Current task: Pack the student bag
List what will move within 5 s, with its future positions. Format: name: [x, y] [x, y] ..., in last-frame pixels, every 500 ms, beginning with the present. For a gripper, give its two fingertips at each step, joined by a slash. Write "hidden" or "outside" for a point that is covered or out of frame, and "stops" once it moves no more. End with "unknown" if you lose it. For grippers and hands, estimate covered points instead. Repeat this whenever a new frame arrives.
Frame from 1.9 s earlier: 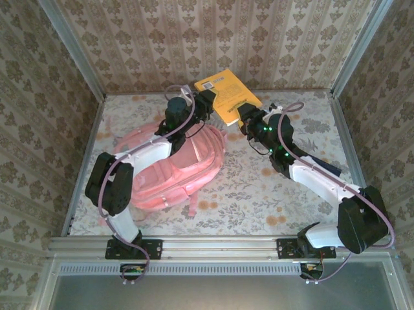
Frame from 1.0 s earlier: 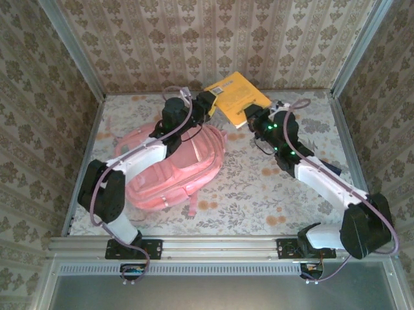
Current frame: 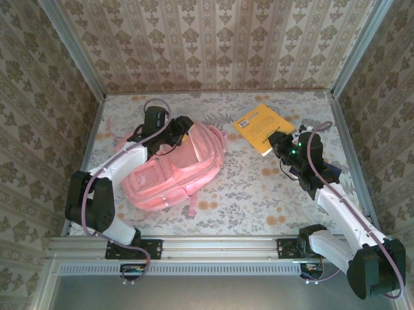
yellow book: [264, 129] [263, 133] [262, 134] [261, 137] [266, 136] [266, 136] [270, 138] [269, 152] [264, 154] [248, 154] [255, 153]
pink backpack: [171, 165] [171, 165] [171, 165] [175, 164] [181, 161] [182, 160] [186, 158] [215, 146] [218, 137] [213, 135] [214, 135]
robot's left gripper: [187, 133]/[193, 124] [190, 136]/[195, 128] [190, 136]/[195, 129] [196, 133]/[200, 128] [203, 139]/[209, 133] [206, 137]/[213, 132] [211, 128]/[211, 128] [239, 120]/[239, 120] [216, 109]/[216, 109] [213, 100]/[213, 100] [208, 100]/[208, 100]
robot's right gripper: [269, 135]/[270, 137] [268, 139]/[269, 141] [267, 140]/[268, 142] [267, 141]/[268, 144] [272, 142]/[273, 144] [272, 143]/[273, 145] [276, 144]/[278, 146] [279, 154]/[282, 156] [274, 160]/[276, 161] [254, 156]/[256, 157] [265, 157]/[267, 157]

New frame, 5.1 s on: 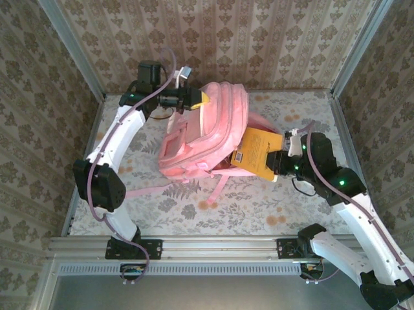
yellow book: [257, 153] [247, 134] hidden hidden hidden hidden hidden hidden hidden hidden hidden
dark blue book: [315, 172] [315, 172] [315, 172] [315, 172] [315, 172] [315, 172] [315, 172] [312, 173] [300, 182] [289, 188] [277, 186]
pink backpack: [214, 135] [215, 137] [217, 140] [216, 139] [212, 139] [209, 143] [207, 149] stops
robot's left gripper: [208, 100]/[208, 100] [209, 103]/[209, 103] [213, 105]/[213, 105] [207, 102]/[207, 102] [195, 105]/[195, 105] [202, 116]/[207, 115] [203, 121]/[213, 119] [208, 116]/[218, 115] stops
robot's right gripper: [266, 157]/[269, 157] [250, 134]/[252, 135] [223, 138]/[225, 140] [211, 132]/[224, 142] [232, 127]/[248, 135] [301, 139]/[318, 155] [311, 144]/[328, 158] [312, 145]/[325, 161] [300, 155]/[310, 173] [309, 162]/[324, 181] [289, 170]/[303, 187]

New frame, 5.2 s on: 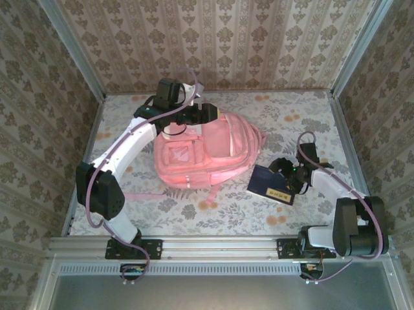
dark blue book: [272, 185] [270, 186] [268, 186] [256, 194] [250, 198] stops
robot's left gripper: [209, 117]/[219, 115] [223, 130]/[233, 130] [211, 181]/[221, 185] [206, 193]/[216, 197] [216, 200]/[227, 201] [222, 199]/[233, 198] [229, 195]/[240, 194] [233, 193]/[243, 191] [238, 192]/[246, 189] [239, 191]/[248, 188] [248, 193]/[257, 189]
robot's right gripper: [272, 170]/[286, 184] [273, 163]/[288, 176] [277, 159]/[291, 175] [263, 181]/[277, 194] [252, 195]/[262, 204] [254, 189]/[267, 195] [250, 192]/[264, 199] stops

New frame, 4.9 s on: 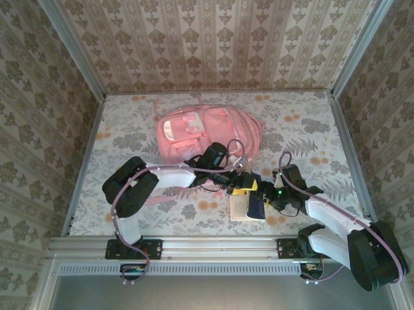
dark blue book: [248, 196] [249, 197] [250, 198] [252, 190] [248, 180] [247, 165] [249, 157] [248, 160] [246, 163] [247, 160] [247, 156]
robot's left gripper: [248, 193]/[256, 189] [246, 195]/[256, 191] [246, 197]/[246, 197] [247, 185]/[247, 185] [245, 176]/[245, 176] [243, 164]/[243, 164] [241, 160]/[241, 160] [232, 163]/[237, 164] [220, 161]/[228, 154] [230, 157]/[237, 148] [233, 156]/[238, 149]
robot's right gripper: [251, 193]/[264, 201] [253, 193]/[265, 200] [257, 194]/[270, 202] [262, 187]/[277, 197] [250, 173]/[255, 184] [251, 162]/[252, 174] [252, 158]/[251, 167] [252, 166]/[252, 167] [252, 169]/[252, 170] [252, 165]/[253, 166] [253, 163]/[253, 165]

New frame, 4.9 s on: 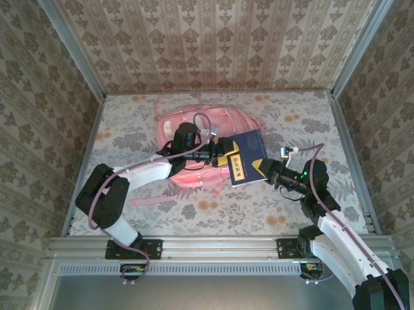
dark blue book: [247, 158] [245, 150] [244, 142] [250, 138] [251, 139] [260, 150] [272, 153] [283, 156] [282, 156] [282, 159] [281, 162]
robot's left gripper: [232, 157]/[238, 150] [234, 146]/[234, 146] [228, 137]/[228, 137] [232, 133]/[232, 133] [231, 138]/[231, 132] [215, 135]/[222, 128] [231, 132]/[236, 127] [235, 125]/[240, 120] [233, 126]/[239, 122] [235, 126]/[236, 126] [231, 131]/[231, 131]
robot's right gripper: [253, 163]/[253, 165] [254, 165]/[254, 166] [256, 155]/[255, 166] [259, 148]/[258, 155] [261, 151]/[261, 152] [269, 158]/[269, 159] [287, 161]/[288, 162] [289, 164]/[290, 164] [288, 165]/[289, 166] [287, 166]/[288, 167] [291, 168]/[292, 168]

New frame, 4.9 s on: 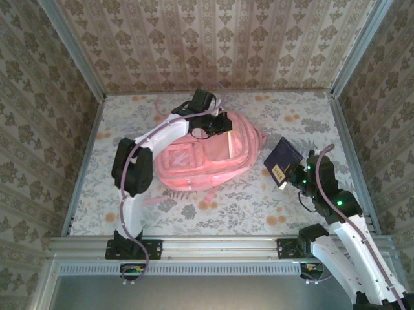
dark blue book: [283, 162] [271, 162] [254, 160] hidden hidden hidden hidden hidden hidden hidden hidden
pink backpack: [208, 149] [205, 153] [206, 154] [206, 154] [206, 153] [207, 153] [208, 155] [210, 162] [211, 161] [212, 160] [212, 157]
robot's left gripper: [232, 129]/[233, 129] [225, 135]/[225, 135] [214, 129]/[214, 129] [214, 128]/[214, 128] [214, 127]/[214, 126] [210, 126]/[210, 126] [217, 130]/[218, 130] [227, 134]/[231, 133] [202, 132]/[213, 131] [184, 145]/[196, 145] [179, 155]/[192, 154]
robot's right gripper: [289, 168]/[291, 169] [280, 167]/[281, 167] [259, 165]/[260, 165] [244, 153]/[244, 154] [212, 148]/[215, 151] [221, 142]/[232, 150] [254, 147]/[268, 152] [260, 156]/[273, 158] [249, 175]/[262, 172] [239, 195]/[248, 192] [233, 196]/[234, 196]

